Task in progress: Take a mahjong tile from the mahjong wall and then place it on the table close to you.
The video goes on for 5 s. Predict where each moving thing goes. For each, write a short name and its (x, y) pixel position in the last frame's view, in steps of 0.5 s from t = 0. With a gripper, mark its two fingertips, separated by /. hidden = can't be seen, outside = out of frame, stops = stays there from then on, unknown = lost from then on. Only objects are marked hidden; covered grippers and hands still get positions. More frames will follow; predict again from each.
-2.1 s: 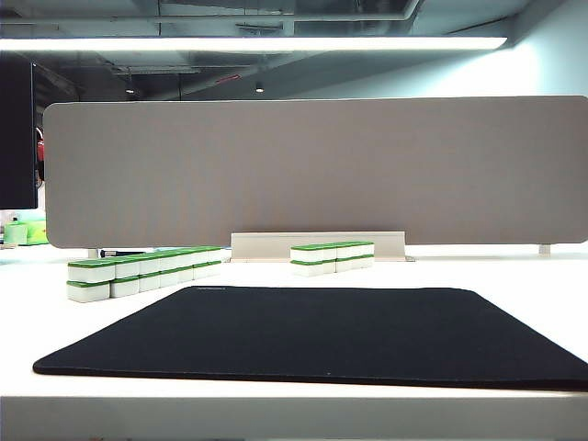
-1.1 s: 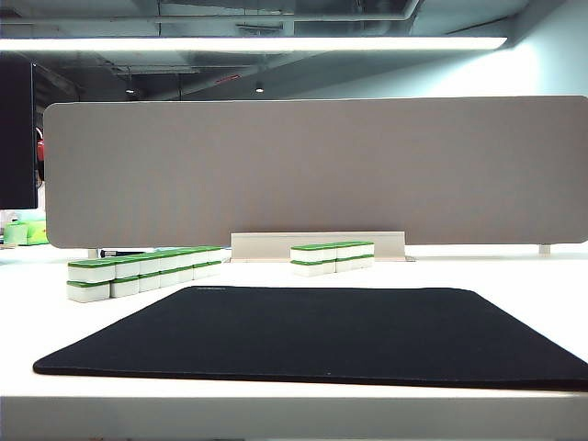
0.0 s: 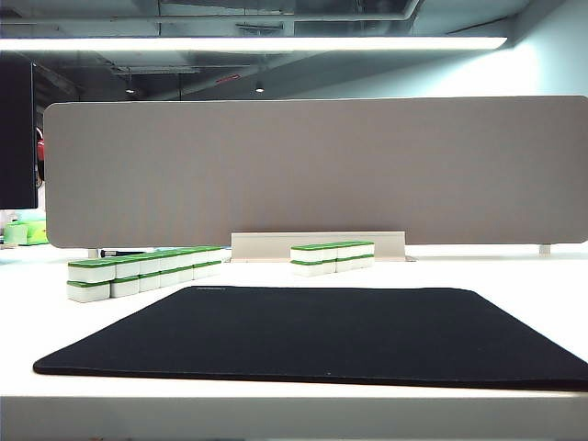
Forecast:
robot's left gripper: outside outside outside outside outside outside outside outside outside (43, 54)/(50, 48) (74, 98)/(81, 95)
robot's right gripper: outside outside outside outside outside outside (572, 24)/(572, 24) stops

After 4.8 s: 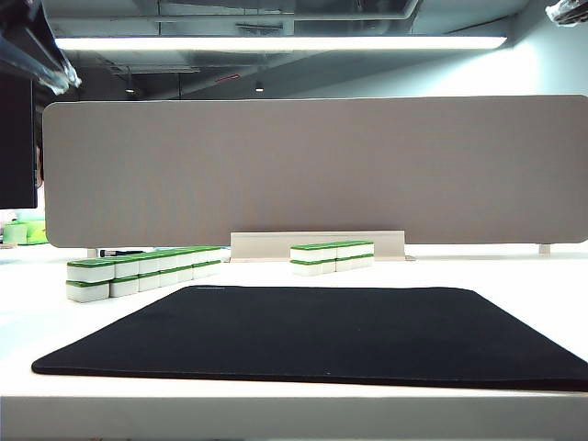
robot's left gripper: (64, 82)/(71, 78) (83, 128)/(91, 125) (62, 148)/(85, 145) (79, 201)/(116, 199) (70, 233)/(103, 235) (72, 260)/(102, 266) (72, 281)/(101, 287) (71, 295)/(100, 301) (79, 294)/(101, 299) stops

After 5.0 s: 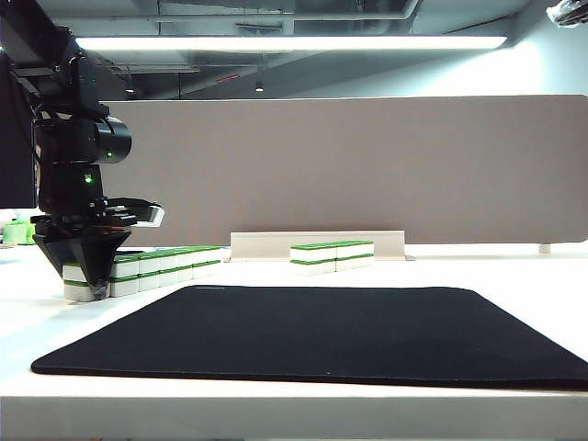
green and white mahjong tile: (86, 272) (131, 231) (203, 216) (321, 243) (351, 278) (364, 294) (368, 296) (365, 293) stops
green and white mahjong tile: (86, 290) (133, 251) (206, 237) (324, 267) (353, 304) (366, 321) (370, 323) (366, 321) stops
robot's left gripper: (81, 294)/(98, 298) (81, 243)/(100, 245) (232, 224)/(247, 227) (325, 261)/(338, 269) (374, 315)/(381, 326) (366, 316)/(370, 329) (377, 322)/(382, 335) (370, 319)/(379, 341) (368, 302)/(379, 320) (308, 206)/(323, 215) (119, 138)/(145, 149)

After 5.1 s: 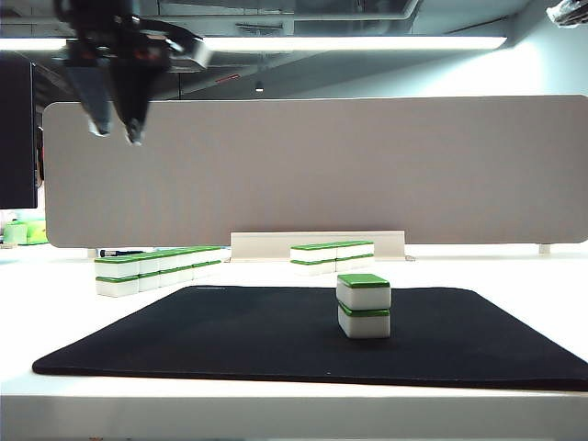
green and white mahjong tile: (117, 267) (117, 267) (117, 267) (117, 267) (117, 267) (117, 267) (117, 267) (117, 267) (120, 268) (113, 268) (138, 241)
green and white mahjong tile: (117, 286) (117, 286) (117, 286) (117, 286) (117, 286) (117, 286) (117, 286) (117, 286) (120, 287) (113, 288) (138, 260)
robot's left gripper: (101, 132)/(131, 139) (39, 127)/(77, 130) outside/(13, 129) outside/(19, 136) (65, 204)/(105, 205) (81, 251)/(116, 257) (95, 257)/(128, 263) (98, 283)/(132, 290) (114, 289)/(138, 294) (109, 291)/(127, 293) (130, 263)/(145, 264)

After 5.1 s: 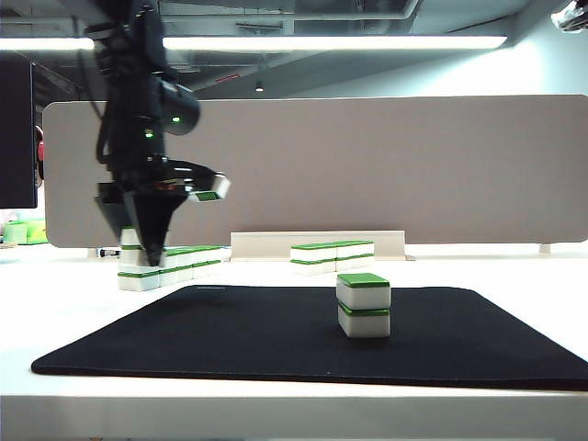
green and white mahjong tile: (142, 236) (239, 239) (302, 264) (309, 275) (306, 287) (300, 290) stops
green and white mahjong tile: (142, 255) (236, 261) (299, 290) (306, 302) (304, 315) (300, 321) stops
robot's left gripper: (141, 264)/(154, 265) (238, 269)/(245, 270) (296, 301)/(304, 304) (306, 308)/(315, 311) (304, 322)/(312, 325) (294, 323)/(313, 331) (280, 310)/(302, 316) (263, 199)/(278, 202) (235, 131)/(235, 131) (215, 114)/(216, 115) (219, 112)/(219, 113)

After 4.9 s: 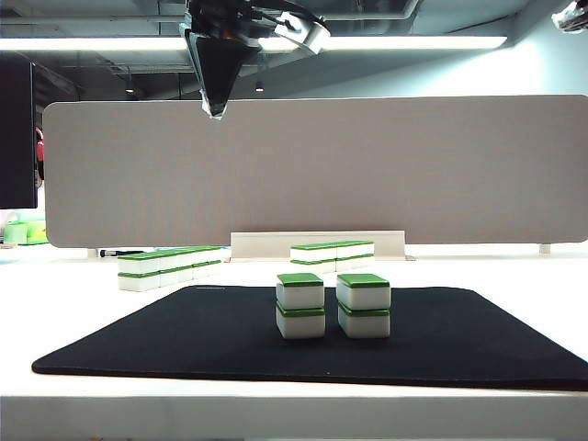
robot's left gripper: (215, 113)/(215, 114) (241, 105)/(242, 106) (250, 48)/(252, 49) (162, 58)/(164, 58) (78, 78)/(81, 79) outside outside outside stops
robot's right gripper: (575, 28)/(575, 28) (575, 28)/(575, 28) (575, 28)/(575, 28) (575, 28)/(575, 28) (575, 28)/(575, 28) (575, 28)/(575, 28) (575, 28)/(575, 28) (575, 29)/(575, 29) (574, 28)/(574, 28) (575, 28)/(575, 28) (585, 40)/(585, 40)

